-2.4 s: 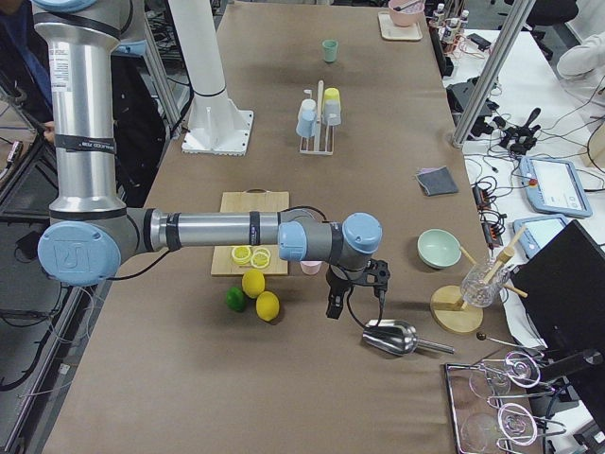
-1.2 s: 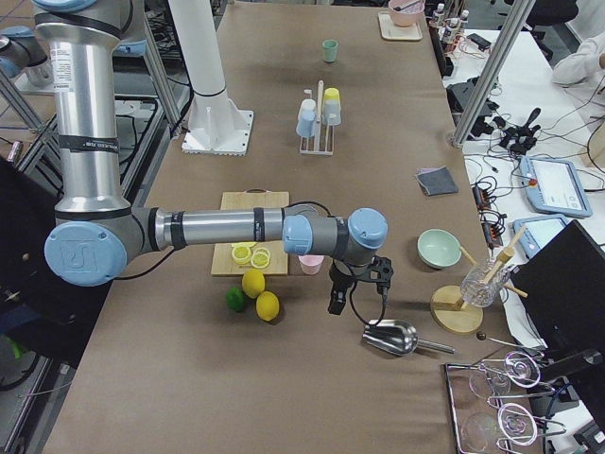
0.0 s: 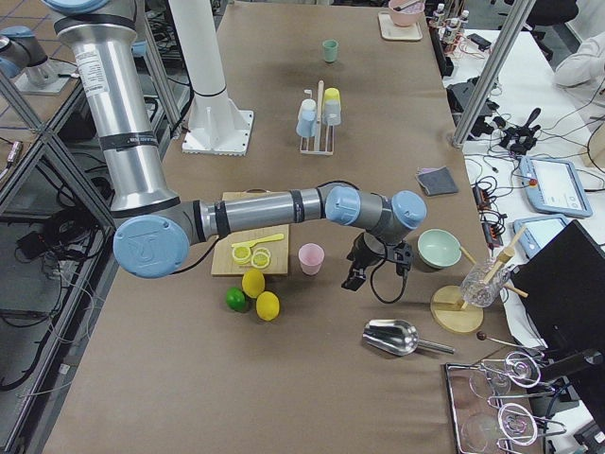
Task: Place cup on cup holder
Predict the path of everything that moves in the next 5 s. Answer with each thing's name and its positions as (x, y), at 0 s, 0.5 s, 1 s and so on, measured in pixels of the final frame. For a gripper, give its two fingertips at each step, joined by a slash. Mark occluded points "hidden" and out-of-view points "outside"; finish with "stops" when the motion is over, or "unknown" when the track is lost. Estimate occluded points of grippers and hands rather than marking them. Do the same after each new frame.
robot's left gripper: outside/(343, 2) (350, 6)/(350, 16) (358, 10)/(355, 19) (354, 20)/(351, 29) (350, 21)/(348, 31) (347, 28)/(344, 38) (346, 33)/(344, 42) (347, 38)/(344, 46) (344, 41)/(341, 50) (342, 45)/(338, 53) (340, 47)/(335, 55)
robot's right gripper: (349, 261)/(344, 288) (351, 242)/(349, 267) (349, 237)/(351, 261) (345, 243)/(348, 268) (343, 245)/(345, 269) (340, 244)/(341, 268) (333, 243)/(334, 267) (327, 246)/(329, 270) (322, 250)/(323, 274) (315, 252)/(316, 276) (311, 253)/(311, 275)

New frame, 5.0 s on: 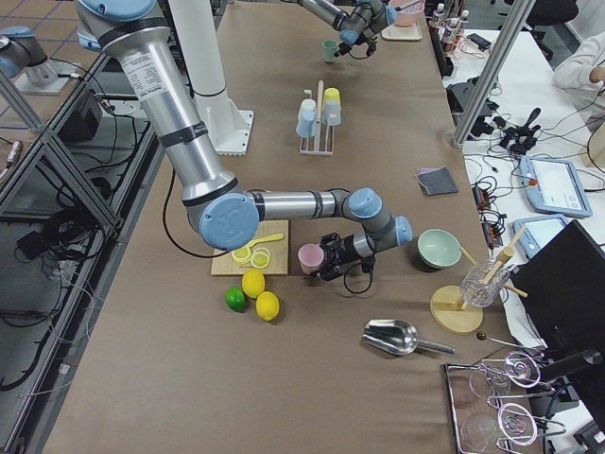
pink cup: (311, 259) (310, 258) (309, 257) (316, 251) (324, 243) (332, 236) (338, 229) (344, 220) (349, 193) (352, 169) (353, 150)
robot's right gripper: (311, 253)/(311, 275) (309, 253)/(309, 274) (306, 255)/(306, 273) (314, 253)/(313, 270) (327, 238)/(327, 257) (336, 225)/(337, 245) (344, 216)/(345, 235) (348, 206)/(350, 225) (354, 178)/(356, 195) (356, 153)/(361, 166) (351, 138)/(362, 147)

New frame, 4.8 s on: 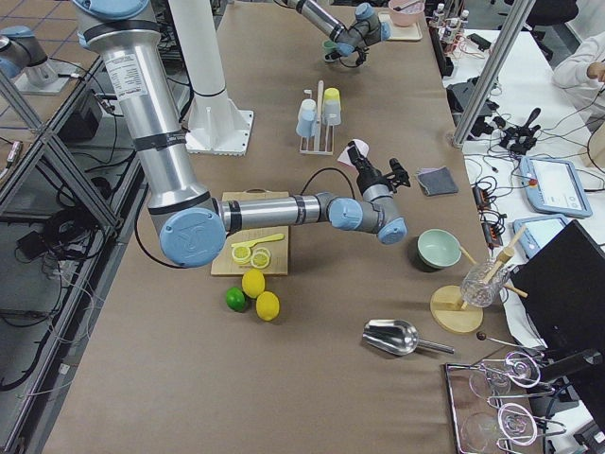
pink cup: (354, 153) (350, 141) (347, 129) (344, 119) (345, 116) (345, 113) (345, 110) (344, 107) (341, 104) (336, 104) (333, 109)
green cup: (330, 51) (330, 47) (330, 42) (329, 36) (322, 22) (316, 8) (314, 5) (314, 6) (315, 7) (318, 9) (322, 10)
robot's left gripper: (331, 50)/(326, 57) (330, 50)/(326, 56) (329, 47)/(325, 52) (331, 39)/(327, 44) (331, 26)/(327, 31) (325, 11)/(318, 16) (316, 3)/(309, 8) (313, 2)/(307, 8) (314, 4)/(308, 11) (319, 5)/(313, 13) (325, 8)/(319, 15)
robot's right gripper: (352, 143)/(361, 154) (350, 125)/(363, 130) (340, 119)/(356, 120) (334, 114)/(352, 112) (331, 114)/(349, 110) (333, 111)/(351, 107) (335, 107)/(353, 103) (337, 103)/(354, 98) (333, 99)/(349, 95) (327, 101)/(342, 96) (325, 101)/(340, 96)

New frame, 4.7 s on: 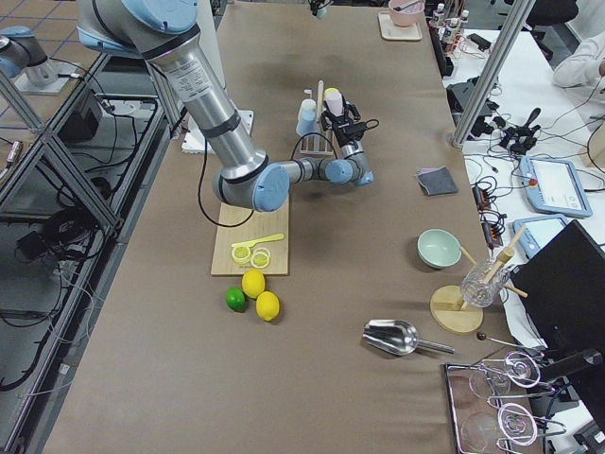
pink cup: (334, 105) (333, 113) (331, 120) stops
green cup: (320, 9) (323, 11) (327, 13) (330, 16) (335, 21) (337, 27) (337, 32) (335, 36) (333, 41) (322, 48) (311, 56)
robot's left gripper: (322, 7)/(316, 14) (328, 9)/(321, 17) (332, 10)/(325, 18) (332, 12)/(325, 19) (340, 22)/(332, 29) (347, 36)/(338, 41) (345, 32)/(337, 34) (350, 32)/(340, 32) (344, 40)/(334, 42) (320, 51)/(309, 55) (307, 59)/(296, 63)
robot's right gripper: (325, 101)/(341, 97) (324, 99)/(340, 95) (321, 101)/(343, 95) (324, 101)/(346, 95) (320, 106)/(340, 104) (323, 113)/(336, 117) (342, 121)/(343, 133) (354, 134)/(342, 153) (341, 157)/(326, 177) (325, 169)/(312, 190) (314, 190)/(303, 213)

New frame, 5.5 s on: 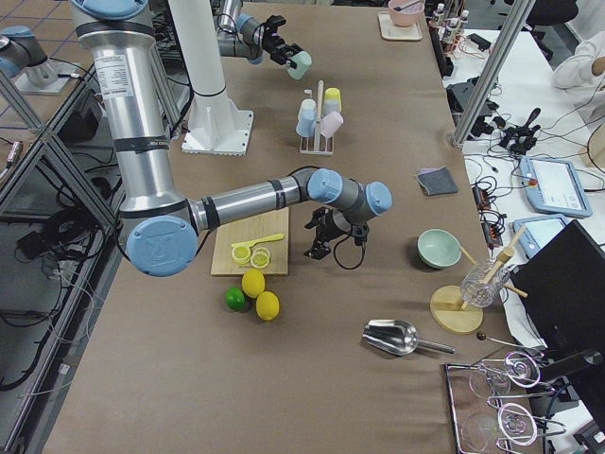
green cup: (300, 64) (303, 69) (306, 73) (309, 77) (310, 78) (311, 79) (312, 79) (312, 80) (312, 82) (311, 86) (309, 90)
robot's left gripper: (309, 63)/(298, 67) (313, 63)/(303, 68) (315, 70)/(305, 75) (318, 74)/(309, 80) (319, 76)/(309, 82) (321, 75)/(311, 81) (321, 76)/(311, 82) (321, 76)/(311, 82) (320, 80)/(310, 87) stops
robot's right gripper: (307, 228)/(306, 253) (300, 250)/(304, 276) (297, 266)/(298, 294) (300, 278)/(296, 308) (302, 287)/(295, 315) (306, 284)/(297, 314) (308, 283)/(299, 313) (309, 283)/(300, 312) (312, 281)/(303, 310) (317, 279)/(309, 308) (317, 280)/(309, 309)

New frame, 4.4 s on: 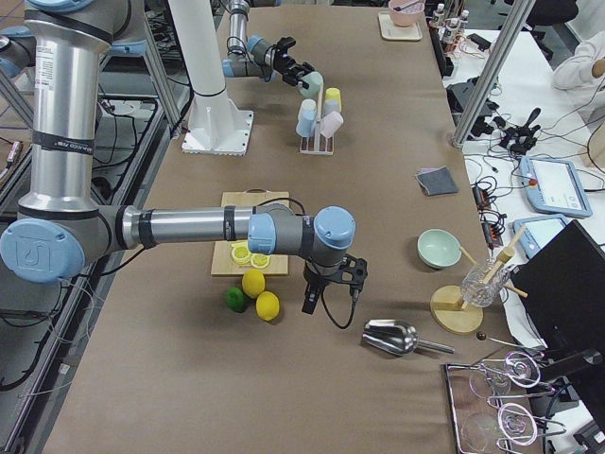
green cup: (311, 85) (309, 90) (308, 94) stops
robot's left gripper: (320, 82)/(310, 88) (320, 81)/(307, 90) (323, 75)/(309, 82) (344, 49)/(329, 58) (389, 34)/(375, 48) (374, 38)/(364, 50) (353, 31)/(347, 40) (343, 14)/(342, 24) (333, 2)/(337, 12) outside/(327, 5) outside/(327, 4)

